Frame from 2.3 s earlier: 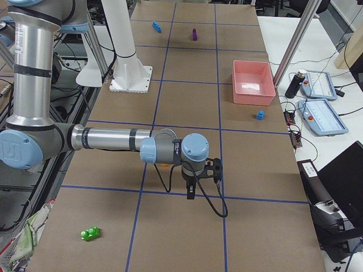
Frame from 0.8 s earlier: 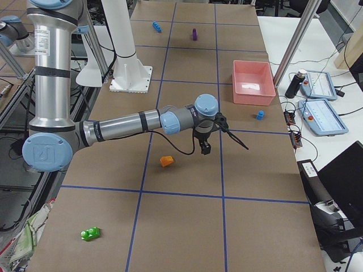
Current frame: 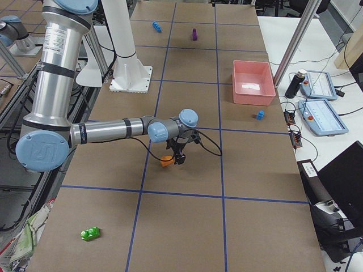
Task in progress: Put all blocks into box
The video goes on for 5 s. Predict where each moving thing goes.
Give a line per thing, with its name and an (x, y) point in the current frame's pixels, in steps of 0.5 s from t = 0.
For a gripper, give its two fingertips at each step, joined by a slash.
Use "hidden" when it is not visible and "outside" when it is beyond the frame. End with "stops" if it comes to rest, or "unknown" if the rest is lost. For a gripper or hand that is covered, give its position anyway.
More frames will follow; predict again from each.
orange block: (167, 162) (169, 158) (171, 154) (173, 151) (189, 134) (206, 114) (223, 92) (231, 79) (236, 71) (242, 69) (247, 70)
robot's left gripper: (217, 5)/(213, 10) (218, 5)/(215, 10) (219, 5)/(215, 10) (217, 12)/(213, 16) (214, 20)/(207, 24) (208, 24)/(200, 27) (201, 30)/(193, 32) (198, 35)/(189, 36) (197, 37)/(189, 38) (197, 38)/(189, 39) (195, 39)/(191, 39)
robot's right gripper: (168, 149)/(176, 163) (163, 153)/(170, 166) (163, 162)/(166, 167) (169, 152)/(171, 158) (185, 136)/(186, 142) (207, 112)/(208, 117) (224, 91)/(225, 96) (227, 80)/(228, 86) (234, 71)/(235, 76) (245, 67)/(247, 72) (248, 69)/(250, 74)

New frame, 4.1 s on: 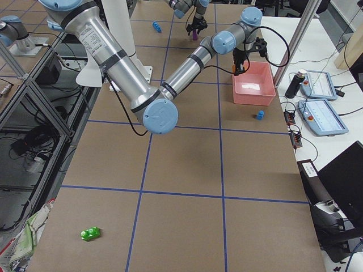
orange block: (237, 69) (243, 70) (248, 70) (254, 70) (254, 78) (253, 86) (252, 94) hidden hidden hidden hidden
purple block: (195, 35) (194, 33) (193, 32) (192, 31) (202, 29) (213, 28) (223, 26) (233, 41) (244, 56) (245, 63) (245, 70)
robot's left gripper: (197, 37)/(189, 38) (197, 38)/(189, 39) (195, 38)/(192, 39) (193, 35)/(190, 36) (196, 31)/(193, 32) (206, 28)/(204, 29) (222, 32)/(221, 33) (242, 47)/(243, 48) (245, 60)/(246, 62) (244, 67)/(245, 69) (246, 67)/(247, 69)
robot's right gripper: (235, 70)/(236, 75) (246, 67)/(248, 72) (249, 69)/(250, 74) (252, 72)/(253, 76) (248, 78)/(251, 83) (250, 68)/(253, 79) (252, 77)/(255, 88) (252, 98)/(259, 109) (257, 106)/(262, 117) (262, 105)/(265, 116) (262, 107)/(263, 117)

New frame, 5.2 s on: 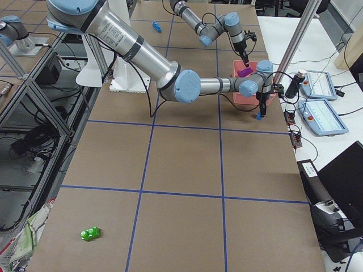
purple block: (245, 72) hidden hidden hidden hidden hidden (243, 83) stops
small blue block: (260, 115) (260, 115) (260, 115) (261, 115) (262, 109) (262, 95) (263, 81) (263, 79) (262, 82) stops
robot's left gripper: (246, 67)/(248, 69) (245, 64)/(248, 69) (245, 64)/(248, 69) (245, 63)/(248, 69) (245, 62)/(249, 67) (244, 55)/(248, 60) (243, 42)/(244, 49) (230, 36)/(229, 44) (213, 28)/(209, 35) (198, 21)/(194, 27) (187, 20)/(181, 25)
robot's right gripper: (261, 107)/(262, 117) (260, 109)/(261, 118) (259, 111)/(261, 119) (258, 114)/(260, 121) (261, 111)/(262, 115) (269, 89)/(270, 94) (263, 78)/(264, 82) (259, 77)/(260, 81) (257, 69)/(260, 79) (256, 66)/(259, 77) (240, 79)/(243, 89)

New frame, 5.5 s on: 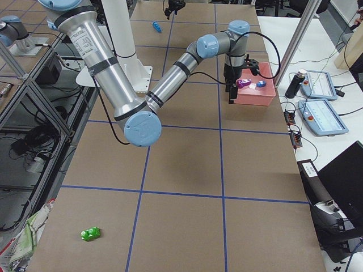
long blue block: (157, 27) (157, 27) (157, 27) (157, 27) (157, 27) (155, 26) (153, 25) (151, 23) (164, 24) (177, 26) (187, 29)
robot's left gripper: (176, 18)/(169, 23) (166, 23)/(158, 27) (163, 26)/(155, 30) (162, 27)/(154, 30) (161, 28)/(154, 32) (159, 30)/(155, 32) (157, 30)/(155, 31) (154, 27)/(152, 28) (164, 27)/(162, 27) (180, 29)/(179, 29) (190, 31)/(188, 32)
robot's right gripper: (227, 93)/(231, 104) (216, 113)/(220, 125) (204, 133)/(209, 146) (195, 140)/(200, 155) (190, 146)/(194, 162) (180, 156)/(184, 174) (167, 166)/(170, 186) (152, 173)/(155, 193) (136, 181)/(137, 202) (127, 204)/(128, 225) (116, 218)/(117, 240)

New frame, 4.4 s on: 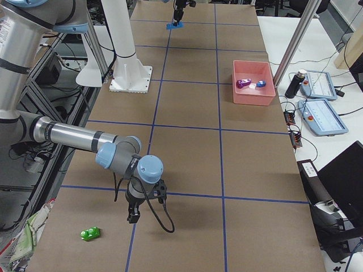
long blue block: (175, 26) (184, 28) (193, 30) (202, 33) (208, 35) (213, 36) (216, 36) (221, 40) (233, 52) (242, 65) (245, 75)
green block: (90, 233) (90, 233) (90, 233) (90, 233) (90, 233) (90, 233) (89, 233) (92, 235) (95, 243) (111, 247) (139, 247)
robot's left gripper: (176, 29)/(175, 29) (187, 31)/(186, 31) (197, 33)/(196, 33) (205, 36)/(205, 37) (213, 38)/(212, 39) (215, 37)/(214, 38) (218, 38)/(217, 39) (222, 40)/(221, 41) (234, 53)/(235, 55) (246, 63)/(248, 64) (250, 66)/(253, 67)
robot's right gripper: (129, 196)/(130, 217) (120, 216)/(121, 238) (109, 218)/(110, 240) (101, 220)/(102, 242) (97, 220)/(98, 242) (94, 221)/(94, 243) (91, 226)/(90, 240) (92, 231)/(93, 239) (95, 236)/(95, 244) (102, 250)/(102, 261) (122, 256)/(124, 267)

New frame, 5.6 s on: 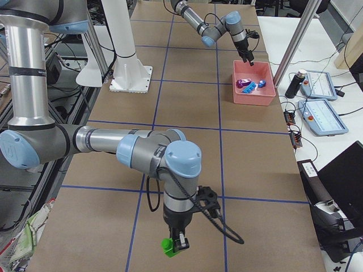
green block: (172, 246) (198, 191) (224, 136) (251, 81) (252, 79) (253, 78) hidden hidden hidden hidden hidden
robot's left gripper: (246, 64)/(252, 67) (248, 48)/(254, 50) (247, 27)/(253, 29) (243, 14)/(248, 17) (242, 8)/(246, 12) (241, 7)/(244, 11) (238, 5)/(239, 10) outside/(228, 2) outside outside outside/(206, 1)
robot's right gripper: (177, 237)/(180, 248) (232, 181)/(235, 190) (253, 125)/(255, 131) (250, 79)/(252, 84) (254, 71)/(256, 75) (253, 72)/(255, 78) (252, 73)/(255, 84) (241, 99)/(246, 111) (231, 124)/(235, 138) (220, 148)/(220, 167) (198, 171)/(196, 192)

